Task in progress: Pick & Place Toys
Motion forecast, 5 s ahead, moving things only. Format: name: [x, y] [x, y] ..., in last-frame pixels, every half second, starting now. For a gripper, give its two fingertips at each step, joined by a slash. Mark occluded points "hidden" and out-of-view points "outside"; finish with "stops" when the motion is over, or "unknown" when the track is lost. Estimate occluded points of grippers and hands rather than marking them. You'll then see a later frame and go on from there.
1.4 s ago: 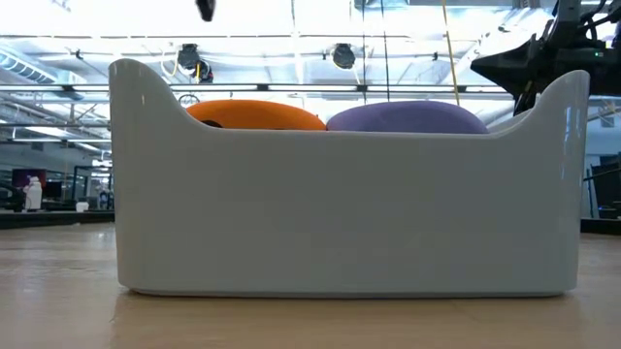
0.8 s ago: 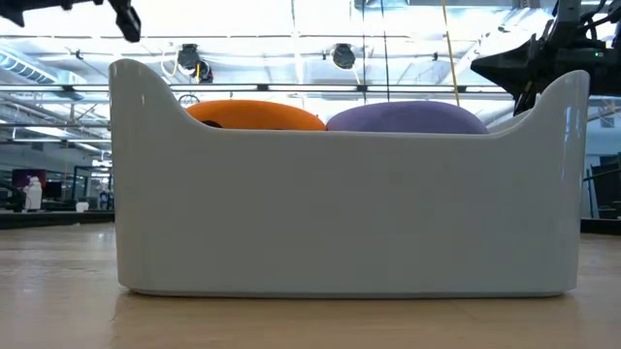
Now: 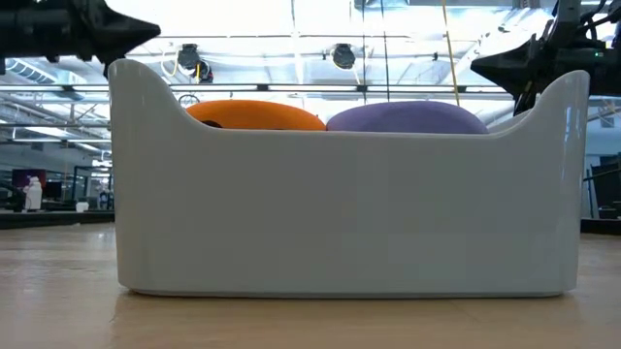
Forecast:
robot's left gripper: [164, 29]/[164, 29] [173, 78]/[173, 78] [174, 107]/[174, 107] stops

